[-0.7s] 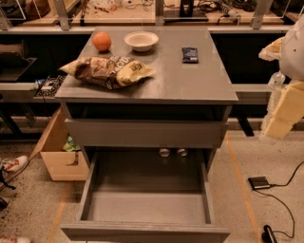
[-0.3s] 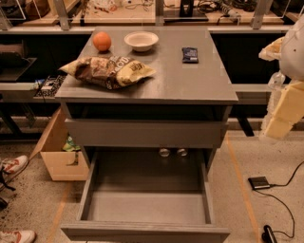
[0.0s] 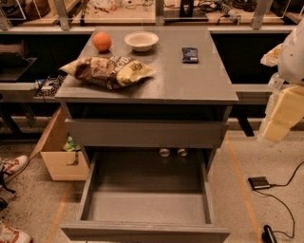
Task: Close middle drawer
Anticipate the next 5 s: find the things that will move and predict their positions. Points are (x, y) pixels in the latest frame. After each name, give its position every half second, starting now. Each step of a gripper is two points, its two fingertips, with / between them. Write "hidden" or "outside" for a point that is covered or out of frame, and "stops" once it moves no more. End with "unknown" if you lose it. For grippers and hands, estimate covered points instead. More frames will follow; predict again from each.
robot gripper: (267, 144)/(262, 135) (259, 184)/(255, 173) (246, 220)/(241, 213) (237, 241)/(231, 240) (241, 241)/(234, 241) outside outside outside outside outside outside

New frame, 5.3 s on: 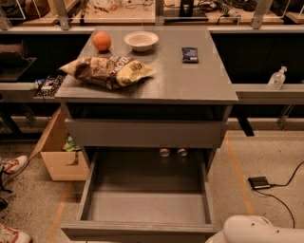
gray drawer: (146, 197) (146, 196) (146, 192) (147, 185) (147, 178) (147, 175) (147, 172) (147, 167) (148, 161) (148, 155) (148, 153)
robot gripper: outside (179, 241)/(183, 237) (176, 237)/(180, 232) (171, 229)/(176, 223) (167, 220)/(172, 215) (161, 213)/(166, 208) (156, 206)/(160, 201) (150, 198)/(154, 193) (145, 187)/(149, 182) (143, 176)/(148, 171) (143, 172)/(148, 168)

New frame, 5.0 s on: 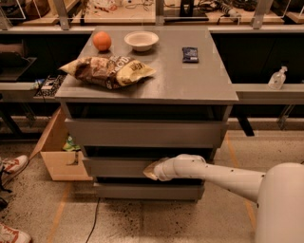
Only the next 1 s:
robot gripper: (143, 172)/(148, 168) (152, 179)/(157, 174) (168, 187)/(172, 182)

